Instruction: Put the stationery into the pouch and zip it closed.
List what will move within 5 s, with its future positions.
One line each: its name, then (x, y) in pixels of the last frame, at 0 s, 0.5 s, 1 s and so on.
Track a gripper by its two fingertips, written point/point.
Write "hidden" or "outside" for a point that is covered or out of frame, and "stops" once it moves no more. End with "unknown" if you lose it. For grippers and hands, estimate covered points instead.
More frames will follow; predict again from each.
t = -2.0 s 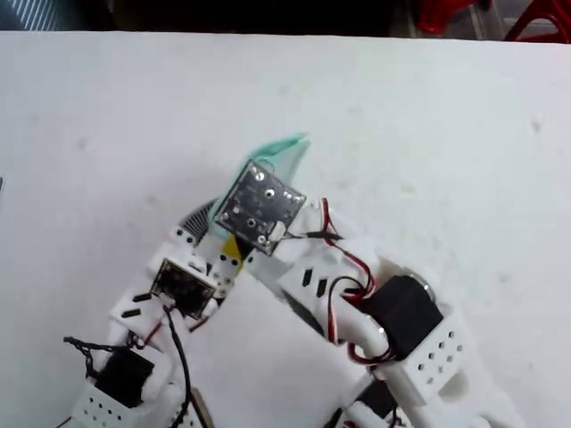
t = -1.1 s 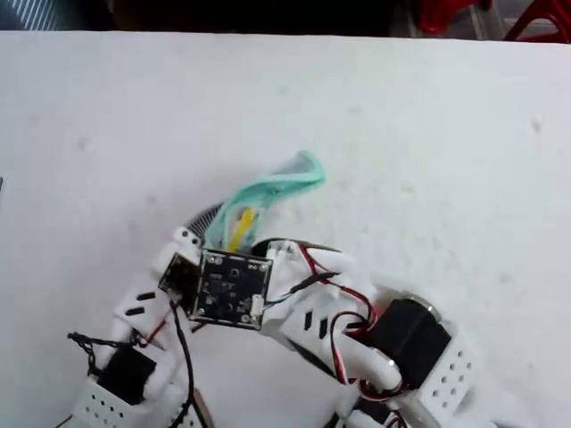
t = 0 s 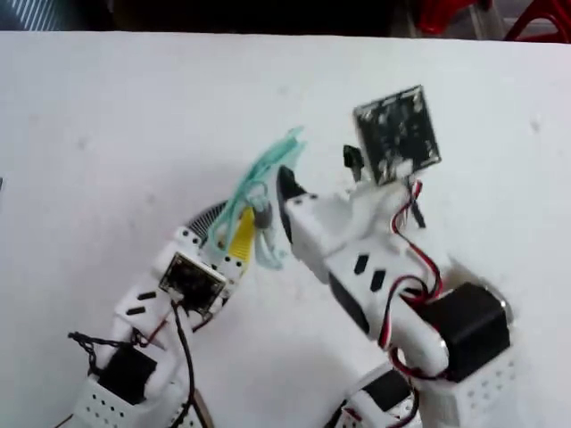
clear pouch with teal zipper: (255, 194) (253, 195) (253, 194) (266, 182) hidden (328, 223) (321, 240) (314, 248) (310, 242) (305, 237) (300, 235)
left gripper: (240, 199)/(250, 208) (239, 200)/(250, 209) (237, 198)/(248, 206) (226, 209)/(274, 228) (184, 205)/(232, 223) (196, 215)/(240, 246) (226, 229)/(272, 272) (239, 238)/(280, 275) (247, 245)/(276, 271) (255, 253)/(272, 266) (260, 254)/(271, 262)
right gripper: (282, 165)/(346, 145) (227, 158)/(282, 144) (241, 162)/(282, 148) (286, 150)/(298, 146) (289, 156)/(300, 150) (287, 197)/(295, 184) (285, 244)/(289, 230) (283, 257)/(286, 242) (280, 253)/(284, 236) (277, 249)/(283, 230) (271, 248)/(277, 230)

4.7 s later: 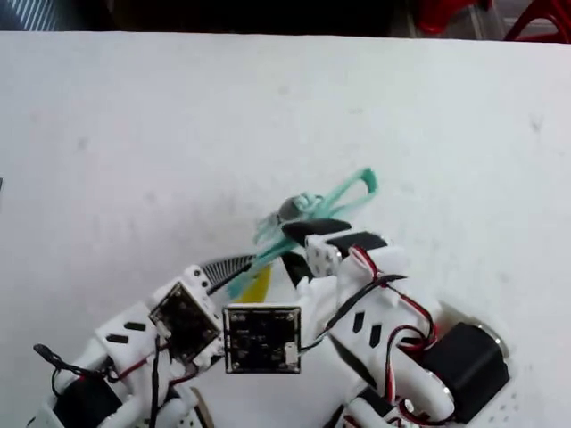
clear pouch with teal zipper: (303, 235) (298, 235) (293, 235) (287, 235) (289, 235) (291, 235) (291, 234) (291, 234) (292, 234) (292, 232) (281, 229)
left gripper: (259, 256)/(270, 264) (261, 252)/(272, 261) (264, 249)/(274, 257) (267, 245)/(276, 254) (270, 250)/(280, 259) (272, 255)/(284, 264) (273, 254)/(285, 263) (274, 251)/(285, 260) (275, 248)/(285, 257) (272, 246)/(283, 258) (254, 238)/(285, 261)
right gripper: (276, 247)/(282, 227) (268, 248)/(273, 232) (261, 249)/(265, 236) (253, 250)/(256, 241) (266, 223)/(276, 209) (278, 197)/(296, 177) (278, 203)/(300, 181) (274, 218)/(300, 195) (271, 232)/(300, 209) (271, 221)/(288, 208) (264, 226)/(275, 218)

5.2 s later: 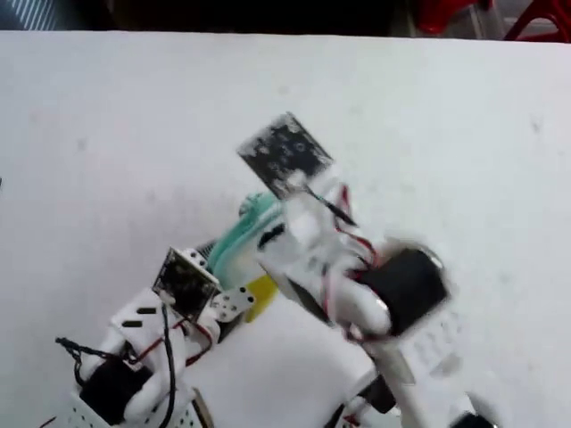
left gripper: (243, 234)/(287, 263) (244, 235)/(291, 267) (244, 231)/(289, 267) (243, 231)/(288, 267) (243, 232)/(287, 267) (243, 232)/(286, 267) (240, 221)/(275, 248) (247, 217)/(260, 228) (252, 221)/(264, 232) (253, 222)/(266, 233) (255, 222)/(269, 234)
right gripper: (260, 235)/(270, 226) (268, 219)/(278, 211) (247, 209)/(256, 205) (244, 210)/(253, 205) (241, 210)/(250, 204) (237, 211)/(247, 204) (242, 213)/(251, 206) (244, 214)/(253, 207) (244, 213)/(253, 206) (250, 203)/(259, 197) (255, 193)/(264, 188)

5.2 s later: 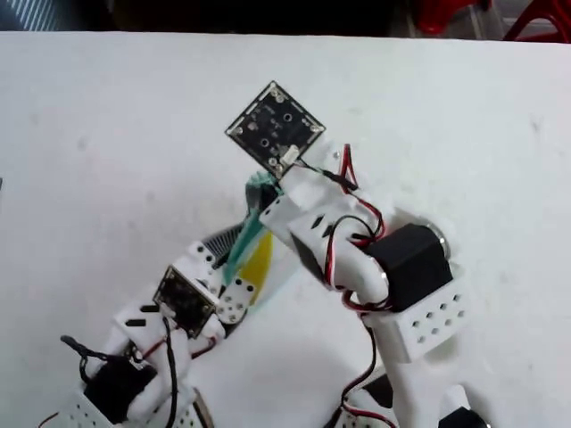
clear pouch with teal zipper: (274, 232) (275, 227) (276, 226) (274, 226) (274, 225) (276, 226) (279, 229) (281, 233) (279, 230) (259, 212) (228, 161)
left gripper: (257, 222)/(271, 231) (260, 222)/(274, 228) (255, 227)/(269, 233) (255, 228)/(269, 234) (253, 227)/(267, 233) (256, 229)/(270, 236) (259, 231)/(273, 237) (261, 233)/(277, 238) (258, 230)/(272, 236) (237, 215)/(252, 219) (205, 166)/(221, 168)
right gripper: (261, 187)/(270, 184) (307, 148)/(316, 143) (356, 135)/(366, 130) (308, 149)/(327, 143) (290, 160)/(316, 152) (303, 163)/(324, 156) (311, 160)/(327, 155) (319, 158)/(329, 154) (342, 150)/(353, 146) (371, 166)/(385, 163) (382, 204)/(403, 202)

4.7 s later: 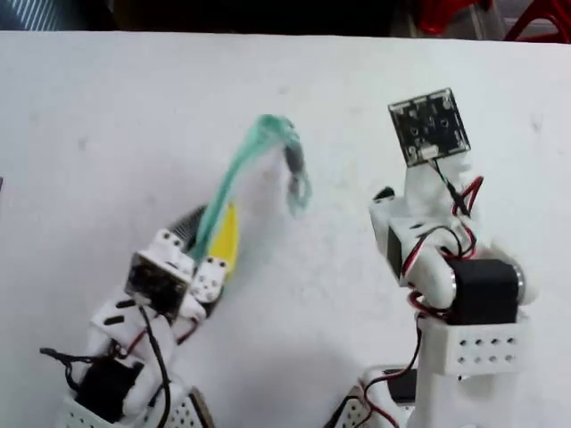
clear pouch with teal zipper: (241, 194) (219, 139) (250, 140) (287, 167) (308, 205) (309, 221) (308, 217) (309, 248) (310, 256) (310, 256) (302, 256)
orange pen: hidden hidden hidden hidden hidden hidden (272, 216) (278, 249) (279, 257) (279, 257) (272, 258)
left gripper: (219, 201)/(234, 202) (196, 143)/(212, 145) (244, 132)/(258, 137) (302, 157)/(313, 166) (341, 209)/(351, 228) (352, 224)/(360, 269) (238, 158)/(287, 189) (161, 177)/(206, 187) (158, 208)/(193, 211) (181, 221)/(210, 226) (194, 216)/(221, 221)
right gripper: (387, 187)/(404, 185) (378, 215)/(402, 213) (392, 214)/(416, 214) (405, 210)/(427, 211) (407, 210)/(427, 212) (406, 215)/(426, 217) (404, 218)/(424, 219) (440, 216)/(458, 219) (431, 227)/(451, 231) (420, 231)/(440, 235) (399, 225)/(418, 227)

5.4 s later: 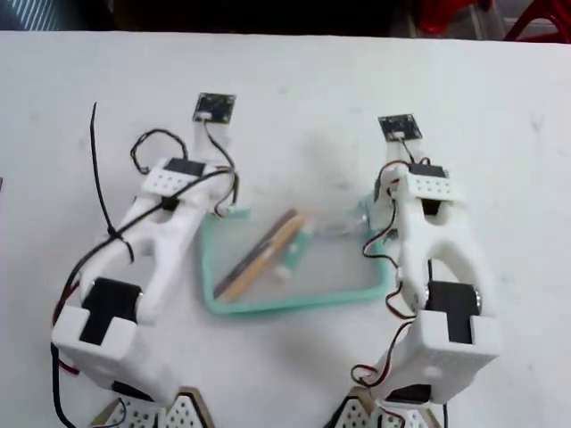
clear pouch with teal zipper: (293, 256) (290, 257) (290, 257) (290, 257) (289, 258) (289, 258) (289, 253) (287, 248) (279, 246) (271, 243) (267, 242)
orange pen: (262, 259) (260, 259) (260, 259) (259, 260) (259, 261) (259, 260) (259, 252) (258, 246) (250, 245) (243, 245) (238, 244)
dark brown pencil: (255, 253) (252, 254) (252, 254) (252, 255) (252, 255) (252, 254) (252, 246) (251, 240) (243, 240) (234, 240) (229, 240)
green and white glue stick: (296, 251) (294, 251) (294, 251) (293, 252) (292, 253) (292, 252) (291, 248) (289, 244) (282, 240) (274, 237) (269, 235)
left gripper: (196, 207)/(223, 212) (178, 198)/(206, 203) (168, 209)/(194, 213) (170, 220)/(194, 224) (173, 232)/(194, 235) (177, 239)/(196, 242) (186, 228)/(203, 231) (185, 215)/(199, 218) (141, 194)/(152, 199) (98, 172)/(104, 179) (71, 160)/(76, 168)
right gripper: (378, 219)/(398, 218) (376, 219)/(395, 218) (375, 219)/(394, 218) (374, 220)/(394, 218) (374, 220)/(394, 218) (374, 221)/(393, 219) (373, 222)/(393, 220) (376, 221)/(395, 219) (391, 209)/(406, 207) (406, 197)/(417, 196) (415, 190)/(424, 189)

